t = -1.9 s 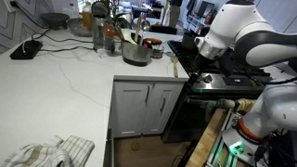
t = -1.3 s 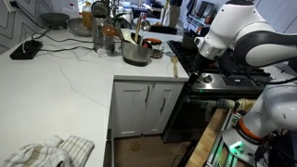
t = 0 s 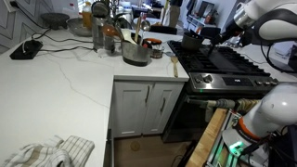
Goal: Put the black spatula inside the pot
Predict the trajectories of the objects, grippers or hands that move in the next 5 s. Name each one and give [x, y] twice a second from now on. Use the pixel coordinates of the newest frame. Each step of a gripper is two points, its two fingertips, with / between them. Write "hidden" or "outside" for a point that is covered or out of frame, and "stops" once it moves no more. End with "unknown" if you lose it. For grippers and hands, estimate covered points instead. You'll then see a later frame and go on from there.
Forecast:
gripper: [219, 43]/[209, 48] [223, 42]/[213, 46] [228, 38]/[217, 40] [233, 34]/[224, 35] [229, 29]/[224, 32] [224, 27]/[219, 29] [224, 27]/[219, 29] [223, 28]/[220, 30] [223, 30]/[222, 33] [221, 31]/[221, 35] [220, 31]/[220, 34]

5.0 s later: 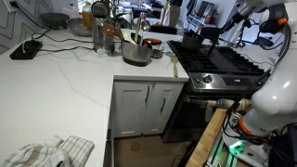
black spatula: [212, 41] [212, 41] [212, 41] [212, 41] [212, 41] [211, 41] [211, 38] [210, 34] [210, 31] [208, 29] [203, 33]
gripper: [220, 31]/[220, 34] [216, 29]/[217, 32] [213, 32]/[215, 36] [209, 34]/[212, 38] [209, 37]/[212, 41] [209, 39]/[212, 42] [210, 40]/[210, 41] [212, 37]/[212, 37] [214, 35]/[214, 35] [212, 33]/[212, 33] [208, 34]/[208, 34]

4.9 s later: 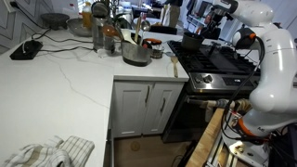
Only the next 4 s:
gripper: [208, 34]/[208, 34] [206, 36]/[206, 37] [207, 35]/[210, 38] [209, 27]/[212, 32] [210, 27]/[210, 31] [210, 28]/[210, 31] [208, 28]/[205, 31] [206, 30]/[200, 32] [209, 28]/[200, 32]

